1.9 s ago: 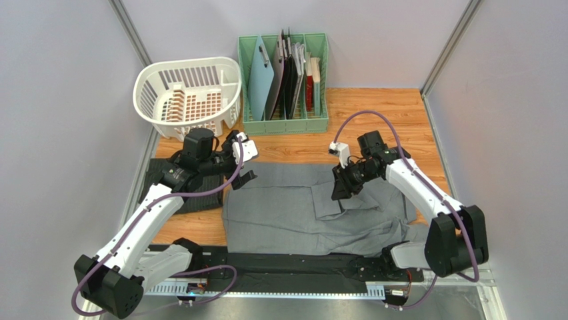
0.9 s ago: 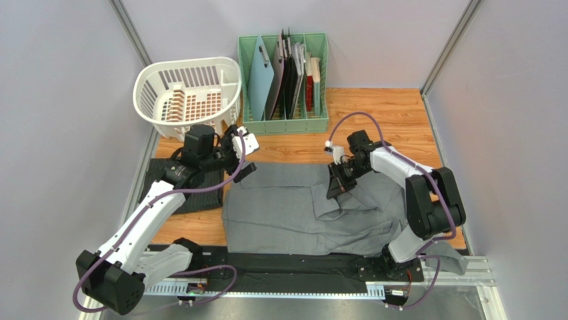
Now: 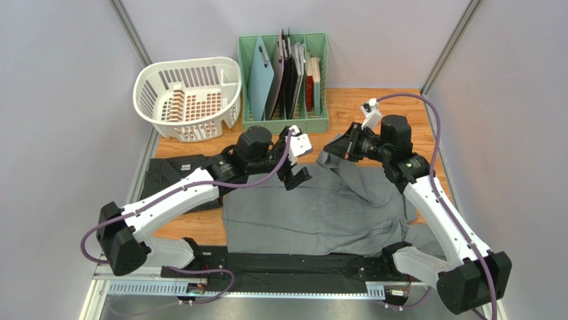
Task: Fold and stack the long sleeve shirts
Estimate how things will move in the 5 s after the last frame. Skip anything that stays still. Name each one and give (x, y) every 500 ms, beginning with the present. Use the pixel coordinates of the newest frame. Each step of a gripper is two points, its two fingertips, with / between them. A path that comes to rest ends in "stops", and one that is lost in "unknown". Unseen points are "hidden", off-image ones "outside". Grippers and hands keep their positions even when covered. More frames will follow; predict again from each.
robot's left gripper: (303, 151)/(312, 177) (321, 145)/(332, 168) (329, 164)/(329, 164) (323, 205)/(323, 205) (318, 245)/(318, 245) (341, 266)/(341, 266) (332, 215)/(332, 215) (280, 192)/(284, 193) (258, 167)/(267, 174) (262, 177)/(271, 183) (266, 185)/(273, 190)
robot's right gripper: (325, 149)/(325, 149) (331, 149)/(331, 149) (337, 167)/(345, 166) (357, 171)/(378, 159) (356, 179)/(362, 178) (345, 197)/(347, 197) (349, 199)/(356, 200) (360, 192)/(367, 192) (364, 199)/(371, 198) (366, 198)/(374, 196) (369, 206)/(378, 203)

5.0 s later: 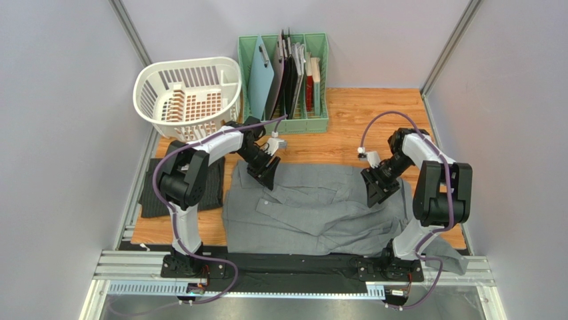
robot's left gripper: (266, 185)/(273, 190) (274, 186)/(274, 186) (263, 173)/(263, 173) (249, 169)/(249, 169) (242, 166)/(248, 168) (252, 186)/(257, 190) (253, 196)/(253, 196) (242, 194)/(244, 196) (247, 166)/(250, 170) stops
robot's right gripper: (369, 206)/(378, 203) (371, 206)/(381, 202) (375, 189)/(384, 187) (376, 185)/(384, 183) (378, 181)/(385, 180) (373, 189)/(381, 188) (374, 192)/(381, 190) (377, 189)/(385, 187) (384, 172)/(390, 170) (389, 169)/(393, 166) (389, 168)/(394, 165)

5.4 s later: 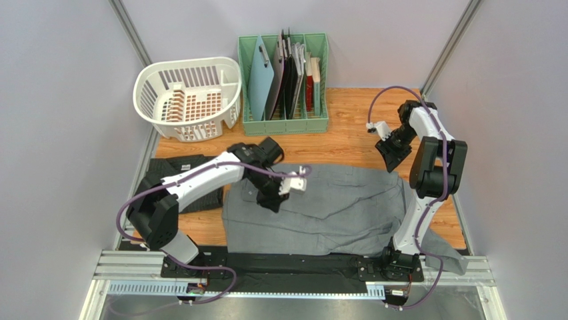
grey long sleeve shirt: (326, 212) (326, 212) (328, 209) (328, 209) (327, 208) (328, 201) (331, 188) (332, 182) (332, 182) (330, 180) (325, 176)
robot's left gripper: (279, 206)/(278, 212) (303, 230)/(302, 234) (300, 240)/(300, 240) (278, 190)/(279, 194) (255, 188)/(257, 192) (252, 172)/(254, 175) (251, 162)/(254, 165) (250, 166)/(254, 176) (249, 197)/(251, 208) stops
robot's right gripper: (390, 172)/(395, 167) (391, 172)/(391, 172) (391, 165)/(391, 165) (388, 164)/(394, 157) (384, 169)/(390, 165) (377, 167)/(384, 164) (376, 154)/(387, 147) (431, 193)/(452, 188) (419, 228)/(428, 228) (429, 197)/(429, 197) (409, 181)/(409, 181)

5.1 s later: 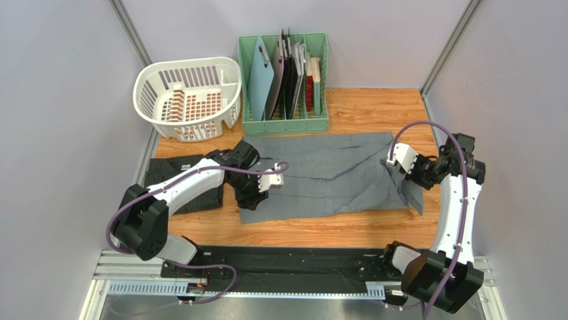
grey long sleeve shirt: (324, 176) (324, 175) (324, 175) (323, 172) (325, 169) (324, 168) (324, 169) (324, 170) (321, 185) (320, 190) (319, 190)
robot's left gripper: (254, 200)/(255, 210) (248, 216)/(247, 226) (246, 220)/(246, 220) (248, 198)/(248, 198) (250, 172)/(250, 172) (247, 170)/(249, 175) (250, 158)/(253, 168) (252, 168)/(254, 174) (244, 191)/(244, 195) (254, 171)/(256, 181) (254, 171)/(256, 181)
robot's right gripper: (410, 176)/(410, 176) (410, 169)/(410, 169) (409, 174)/(409, 174) (410, 158)/(410, 158) (404, 134)/(404, 134) (387, 133)/(387, 132) (394, 148)/(396, 129) (388, 167)/(393, 163) (388, 199)/(392, 196) (396, 154)/(410, 153) (397, 159)/(400, 160)

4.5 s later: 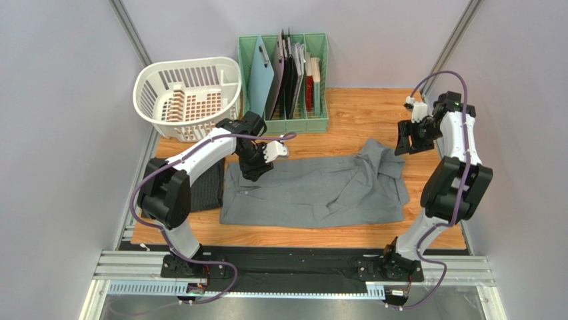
robot's left gripper: (254, 171)/(256, 181) (254, 171)/(256, 181) (252, 170)/(255, 179) (252, 169)/(255, 179) (250, 169)/(253, 179) (252, 158)/(256, 169) (258, 147)/(263, 161) (302, 162)/(302, 182) (318, 156)/(315, 178) (328, 156)/(321, 176) (315, 177)/(315, 177)
robot's right gripper: (396, 154)/(410, 153) (397, 159)/(400, 160) (380, 124)/(380, 123) (389, 153)/(402, 147) (390, 147)/(391, 146) (364, 121)/(364, 121) (339, 157)/(339, 155) (353, 170)/(358, 154) (365, 189)/(372, 178) (364, 180)/(365, 179) (367, 184)/(367, 184)

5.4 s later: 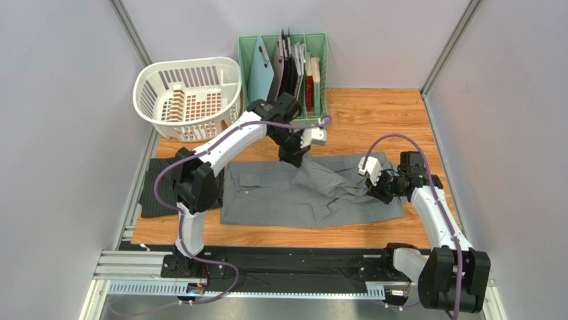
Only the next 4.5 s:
robot's left gripper: (300, 167)/(300, 167) (284, 176)/(289, 180) (278, 183)/(274, 202) (301, 185)/(293, 202) (302, 158)/(301, 174) (287, 176)/(286, 193) (296, 178)/(296, 178) (276, 188)/(276, 188) (256, 153)/(264, 160) (264, 163)/(267, 172)

